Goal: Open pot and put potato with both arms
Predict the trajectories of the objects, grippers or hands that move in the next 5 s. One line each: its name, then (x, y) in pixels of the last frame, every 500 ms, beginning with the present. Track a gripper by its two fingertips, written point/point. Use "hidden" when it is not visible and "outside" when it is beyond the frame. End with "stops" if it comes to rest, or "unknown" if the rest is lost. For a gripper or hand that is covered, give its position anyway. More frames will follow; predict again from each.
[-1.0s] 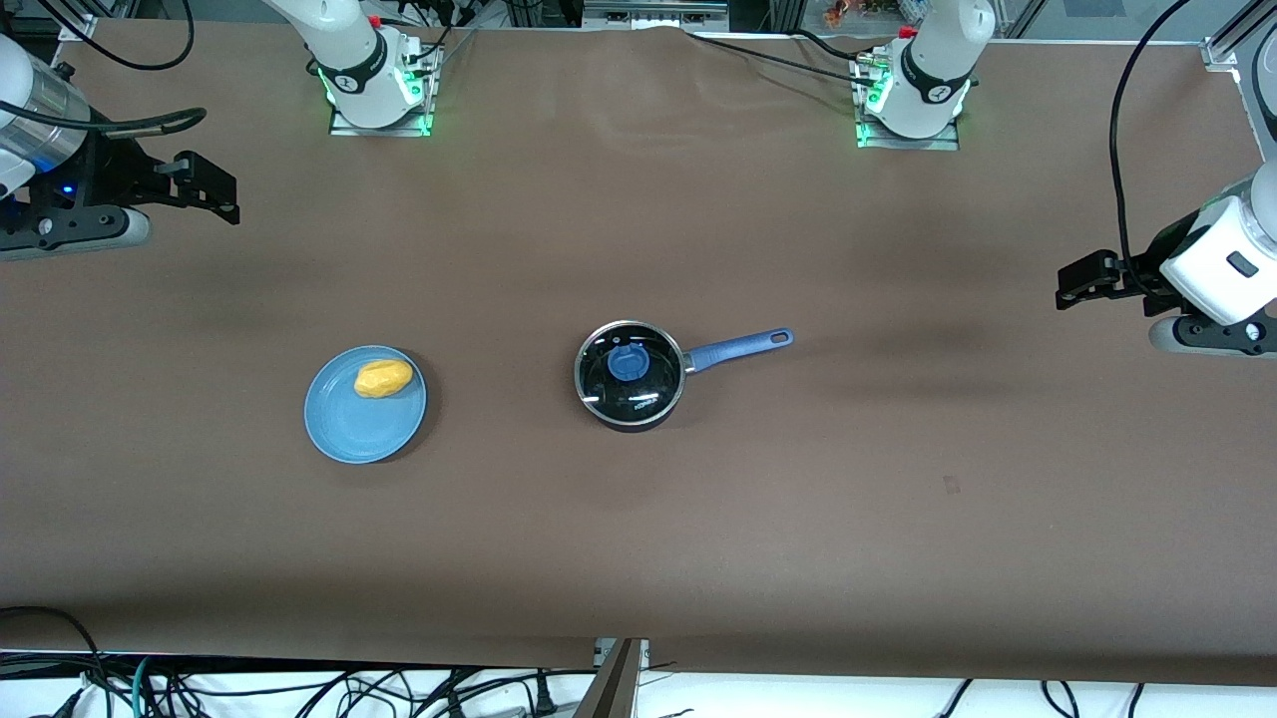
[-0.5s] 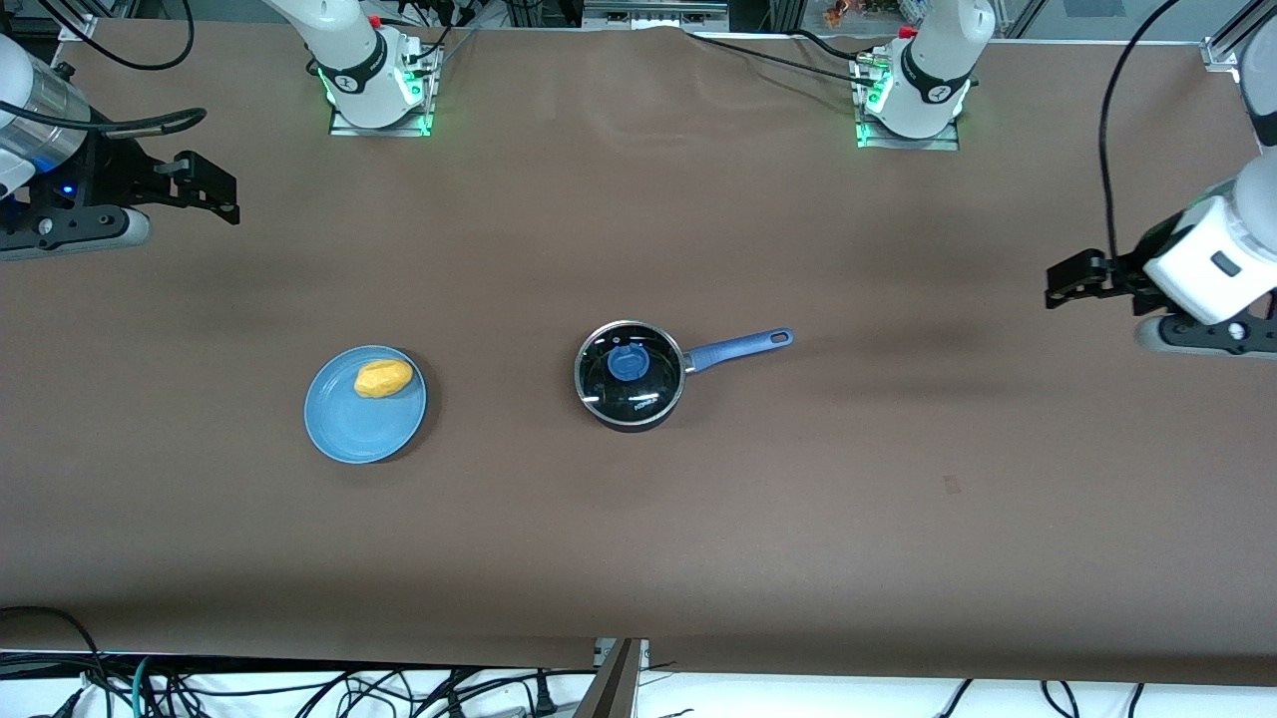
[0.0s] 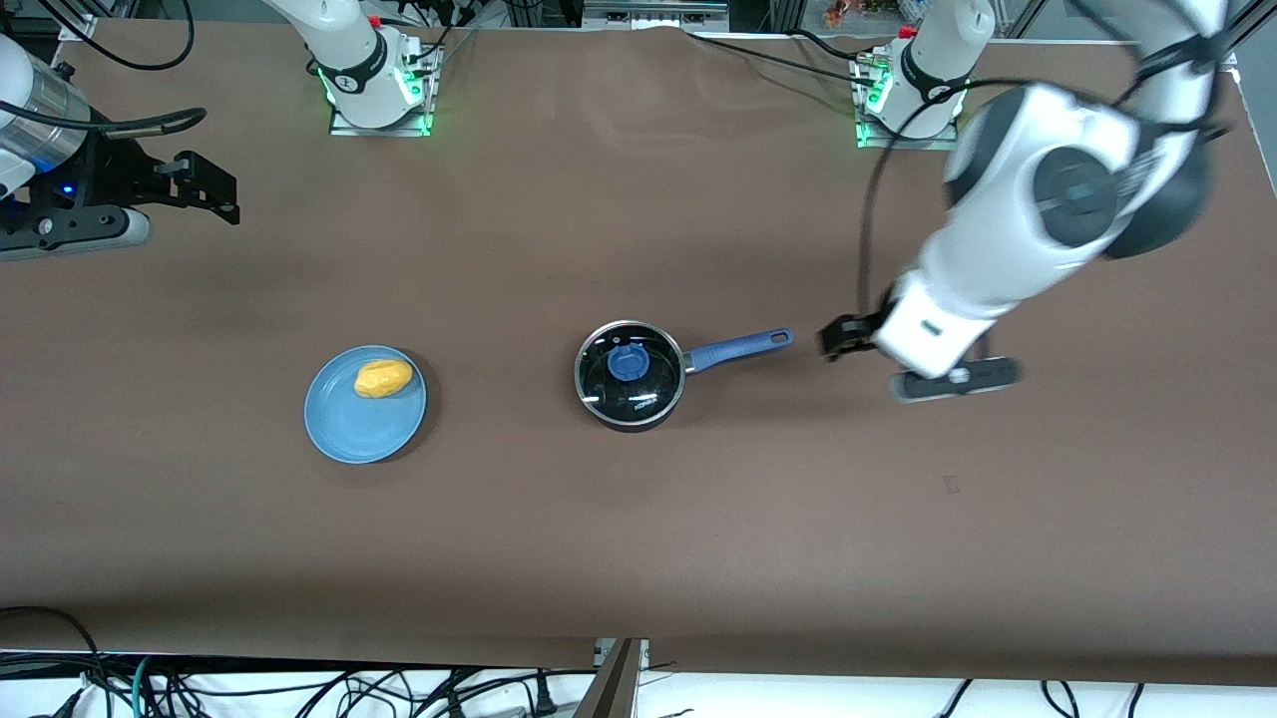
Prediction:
robot's left gripper: (829, 355)/(895, 345) (694, 380)/(752, 365) (621, 365)/(677, 350) (600, 364)/(655, 348) (606, 362)/(649, 349) (608, 361)/(651, 348) (609, 363)/(650, 350) (607, 364)/(653, 349) (603, 370)/(652, 352) (608, 372)/(644, 359) (608, 373)/(644, 360)
robot's right gripper: (151, 227)/(232, 218) (151, 227)/(232, 218) (150, 227)/(232, 218) (148, 228)/(229, 219) (149, 231)/(230, 222) (171, 250)/(248, 241) (222, 302)/(290, 294) (289, 352)/(348, 351) (321, 365)/(373, 376) (340, 368)/(387, 381) (346, 371)/(392, 385)

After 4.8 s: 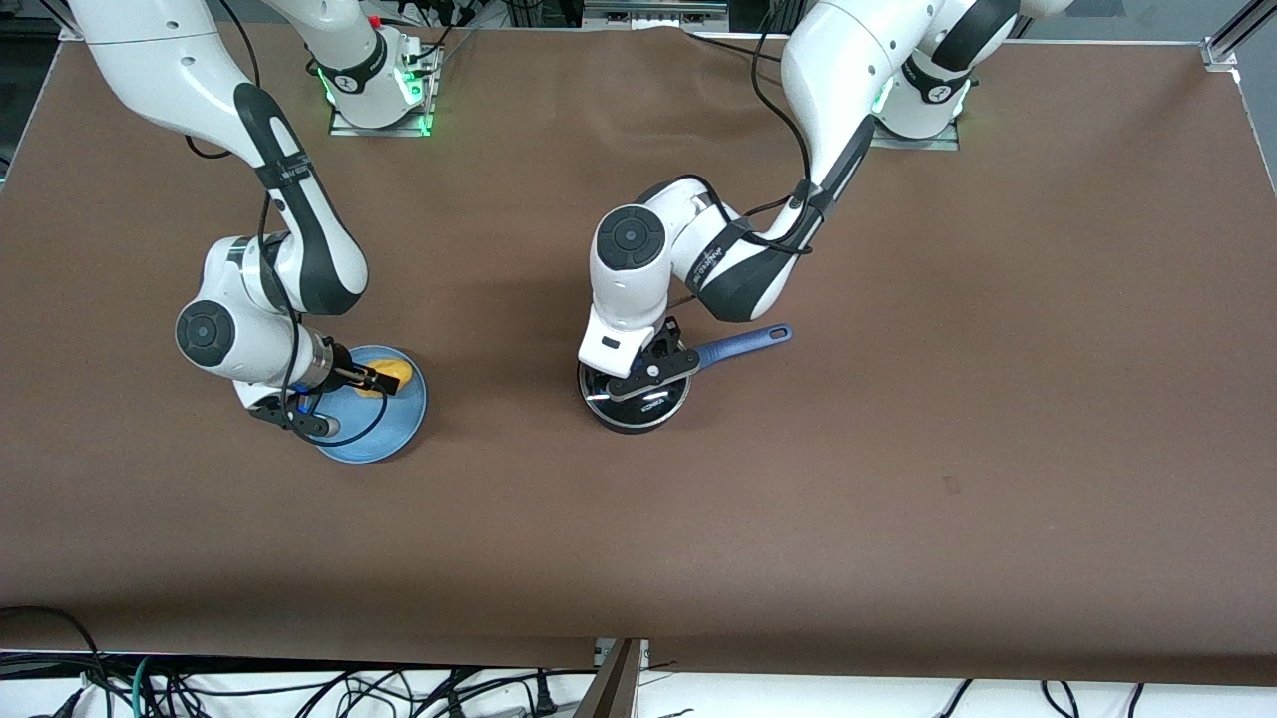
glass lid with blue knob: (636, 377) (649, 388) (770, 438) (930, 457) (1013, 443) (1015, 433) (994, 425) stops
yellow potato: (383, 377) (380, 373) (395, 373) (494, 357) (620, 364) (656, 373) stops
robot's left gripper: (609, 372)/(645, 359) (615, 379)/(652, 366) (735, 429)/(776, 423) (909, 448)/(950, 452) (1019, 433)/(1055, 442) (989, 415)/(1023, 421) (985, 414)/(1036, 422) (1031, 410)/(1090, 416) (1091, 333)/(1166, 337) (1096, 293)/(1176, 299) (1093, 293)/(1174, 299)
robot's right gripper: (344, 372)/(390, 386) (349, 370)/(393, 384) (367, 374)/(400, 384) (462, 353)/(495, 371) (621, 348)/(649, 373) (590, 361)/(635, 393) (449, 358)/(508, 380) (265, 268)/(339, 279) (194, 217)/(267, 220) (171, 211)/(247, 210) (148, 216)/(229, 216)

